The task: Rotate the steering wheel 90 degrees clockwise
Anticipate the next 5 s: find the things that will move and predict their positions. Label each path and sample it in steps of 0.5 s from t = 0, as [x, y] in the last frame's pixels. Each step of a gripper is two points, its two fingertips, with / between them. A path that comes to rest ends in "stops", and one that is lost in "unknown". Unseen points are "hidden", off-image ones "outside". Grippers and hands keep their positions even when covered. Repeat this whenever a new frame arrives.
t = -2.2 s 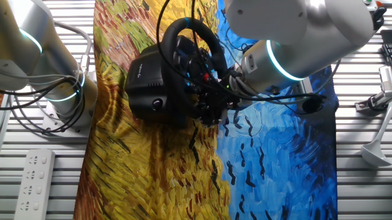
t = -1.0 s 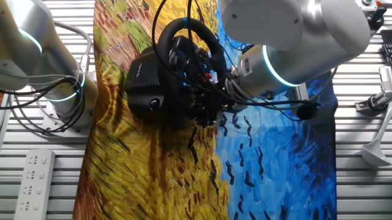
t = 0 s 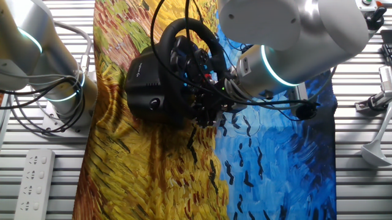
black steering wheel with base: [173, 78] [175, 77] [177, 76] [179, 75] [183, 75] [185, 75] [187, 75] [188, 75] stops
black robot gripper: [191, 105]/[193, 113] [198, 104]/[199, 112] [204, 104]/[205, 112] [208, 102]/[210, 110] [215, 101]/[217, 109] [222, 99]/[224, 107] [227, 97]/[228, 105] [230, 96]/[232, 104] [231, 96]/[232, 104] [233, 95]/[235, 103] [235, 94]/[237, 102]

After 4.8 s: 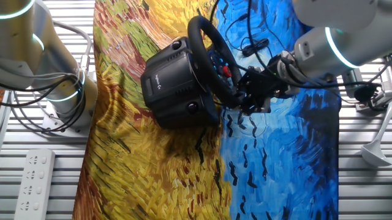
black robot gripper: [236, 94]/[238, 101] [235, 94]/[237, 102] [235, 94]/[236, 102] [234, 95]/[235, 103] [234, 95]/[236, 103] [233, 96]/[235, 104] [232, 96]/[234, 104] [231, 97]/[234, 105] [230, 97]/[234, 108] [228, 96]/[233, 111] [229, 95]/[234, 112]

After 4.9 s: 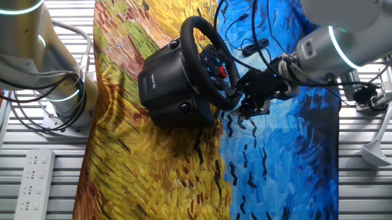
black robot gripper: [228, 96]/[233, 112] [229, 93]/[236, 111] [228, 88]/[237, 107] [226, 72]/[236, 95] [217, 54]/[232, 78] [210, 38]/[225, 62] [204, 26]/[218, 51] [200, 19]/[213, 42] [198, 14]/[210, 34] stops

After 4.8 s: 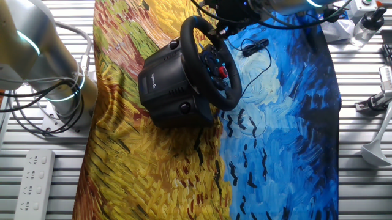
black robot gripper: [198, 12]/[208, 33] [197, 11]/[207, 32] [197, 11]/[207, 31] [198, 12]/[207, 33] [199, 12]/[208, 34] [198, 12]/[207, 34] [193, 13]/[202, 34] [189, 13]/[198, 34] [187, 14]/[195, 34] stops

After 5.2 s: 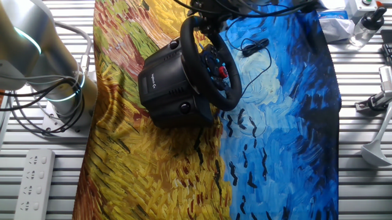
black robot gripper: [189, 16]/[195, 29] [192, 19]/[195, 27] [193, 18]/[196, 26] [194, 18]/[197, 26] [195, 18]/[199, 26] [198, 18]/[201, 26] [200, 18]/[203, 26] [200, 18]/[203, 26] stops

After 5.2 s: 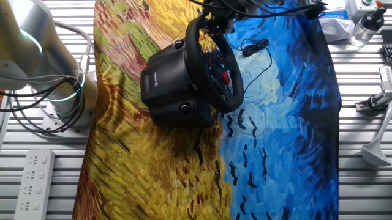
black robot gripper: [204, 19]/[206, 27] [204, 20]/[206, 28] [204, 20]/[206, 28] [204, 21]/[206, 28] [205, 21]/[206, 29] [206, 22]/[207, 30] [207, 23]/[208, 31] [207, 23]/[208, 31] [208, 24]/[209, 32] stops

